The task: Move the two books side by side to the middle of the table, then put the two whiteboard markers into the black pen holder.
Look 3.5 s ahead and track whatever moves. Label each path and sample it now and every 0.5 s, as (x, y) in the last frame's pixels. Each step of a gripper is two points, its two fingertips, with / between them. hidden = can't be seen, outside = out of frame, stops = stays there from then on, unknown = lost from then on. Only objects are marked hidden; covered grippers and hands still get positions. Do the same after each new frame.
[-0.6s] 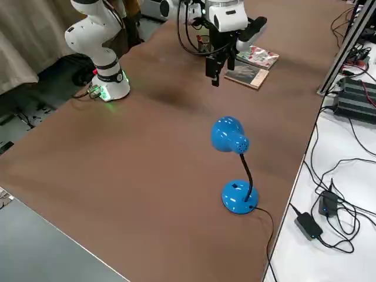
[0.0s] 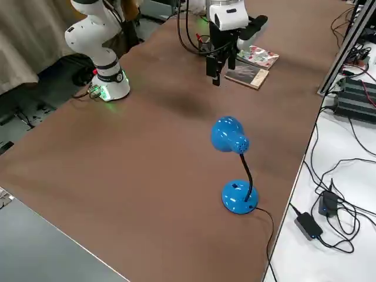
robot's left gripper: (228, 20)/(217, 13) (244, 4)/outside outside outside outside outside outside outside
robot's right gripper: (217, 84)/(231, 69) (221, 80)/(234, 66) (217, 80)/(230, 65) (215, 74)/(229, 59) (217, 70)/(231, 56) (217, 67)/(231, 52) stops

